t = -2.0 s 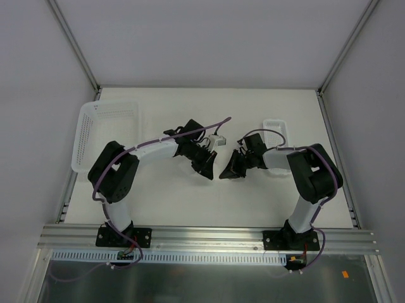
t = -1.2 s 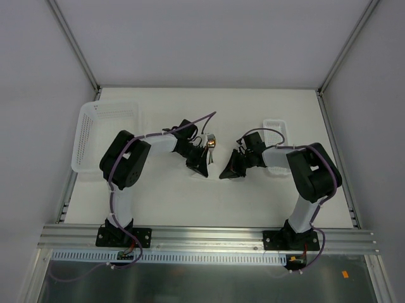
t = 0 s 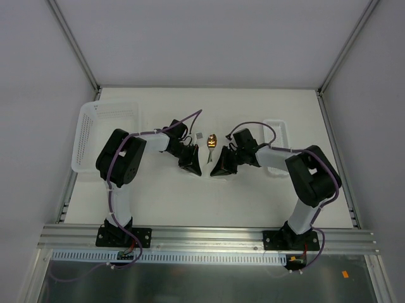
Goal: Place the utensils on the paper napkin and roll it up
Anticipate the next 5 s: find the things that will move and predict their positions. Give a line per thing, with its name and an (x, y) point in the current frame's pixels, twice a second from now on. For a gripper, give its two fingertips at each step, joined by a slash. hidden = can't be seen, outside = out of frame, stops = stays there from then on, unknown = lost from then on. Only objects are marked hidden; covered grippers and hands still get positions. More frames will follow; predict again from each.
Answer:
robot's left gripper: (201, 174)/(201, 174) (202, 174)/(202, 174) (201, 174)/(201, 174) (201, 174)/(201, 174) (199, 175)/(199, 175) (198, 175)/(198, 175) (198, 175)/(198, 175) (195, 175)/(195, 175) (192, 175)/(192, 175) (200, 166)/(200, 166) (206, 174)/(206, 174)
robot's right gripper: (211, 174)/(211, 174) (208, 177)/(208, 177) (218, 180)/(218, 180) (226, 179)/(226, 179) (228, 179)/(228, 179) (227, 175)/(227, 175) (219, 176)/(219, 176) (220, 177)/(220, 177) (220, 177)/(220, 177) (223, 177)/(223, 177) (223, 177)/(223, 177)

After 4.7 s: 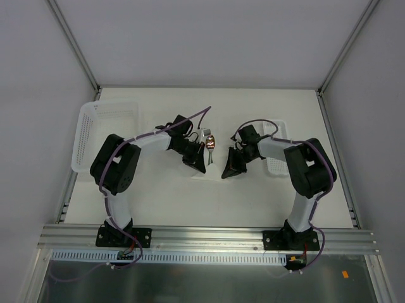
robot's right gripper: (223, 177)/(223, 177) (222, 174)/(226, 176) (233, 178)/(240, 182) (232, 165)/(241, 171) (227, 160)/(233, 165) (226, 159)/(233, 167) (231, 163)/(235, 170) (233, 165)/(235, 169) (228, 166)/(232, 170) (219, 169)/(226, 171) (222, 172)/(226, 172)

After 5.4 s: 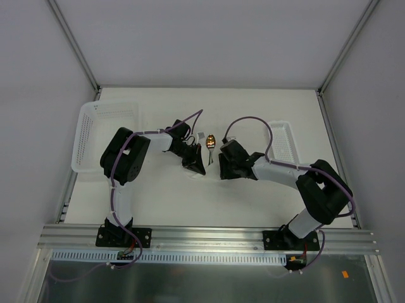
robot's left gripper: (205, 173)/(205, 173) (205, 173)/(205, 173) (205, 173)/(205, 173) (205, 173)/(205, 173) (205, 173)/(205, 173) (203, 173)/(203, 173) (196, 160)/(196, 159) (206, 158)/(206, 158) (203, 168)/(203, 168) stops
robot's right gripper: (222, 176)/(228, 175) (222, 173)/(227, 172) (218, 169)/(221, 169) (211, 171)/(212, 171) (205, 173)/(210, 172) (203, 173)/(210, 173) (203, 173)/(209, 173) (202, 173)/(209, 173) (201, 173)/(210, 173) (210, 159)/(212, 160) (206, 166)/(207, 166)

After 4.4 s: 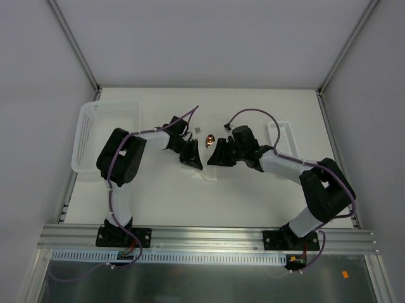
robot's left gripper: (203, 168)/(203, 168) (203, 168)/(203, 168) (202, 168)/(202, 168) (202, 168)/(202, 168) (203, 168)/(203, 168) (202, 168)/(202, 168) (202, 168)/(202, 168) (180, 154)/(187, 154) (182, 163)/(189, 161) (193, 164)/(199, 161) (195, 166)/(200, 164)
robot's right gripper: (208, 163)/(212, 164) (206, 164)/(206, 164) (206, 166)/(207, 167) (208, 171)/(210, 172) (208, 173)/(210, 174) (206, 165)/(207, 165) (207, 172)/(208, 172) stops

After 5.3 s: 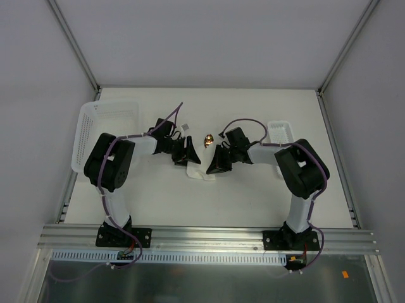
white paper napkin: (203, 157) (202, 157) (203, 157) (205, 157) (208, 157) (208, 157) (208, 157) (208, 157) (210, 156) (211, 155) (213, 155)
robot's left gripper: (195, 165)/(201, 162) (200, 156)/(206, 154) (195, 166)/(199, 164) (202, 164)/(203, 164) (207, 168)/(207, 167) (207, 168)/(207, 167) (207, 167)/(207, 167) (208, 165)/(208, 165) (212, 164)/(212, 164) (213, 165)/(213, 165) (216, 164)/(216, 164)

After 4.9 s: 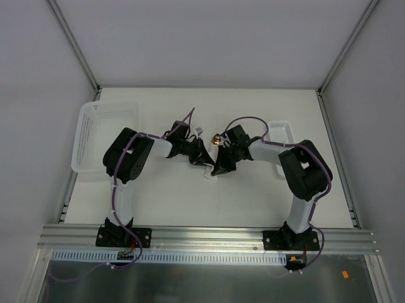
robot's left gripper: (216, 164)/(216, 164) (216, 165)/(216, 164) (216, 164)/(223, 159) stops
robot's right gripper: (212, 175)/(212, 175) (211, 173)/(216, 174) (216, 174)/(228, 177) (213, 166)/(225, 171) (211, 165)/(223, 168) (221, 170)/(224, 171) (223, 165)/(231, 170) (218, 164)/(225, 168) (226, 167)/(226, 167) (223, 158)/(229, 164) (227, 164)/(227, 164)

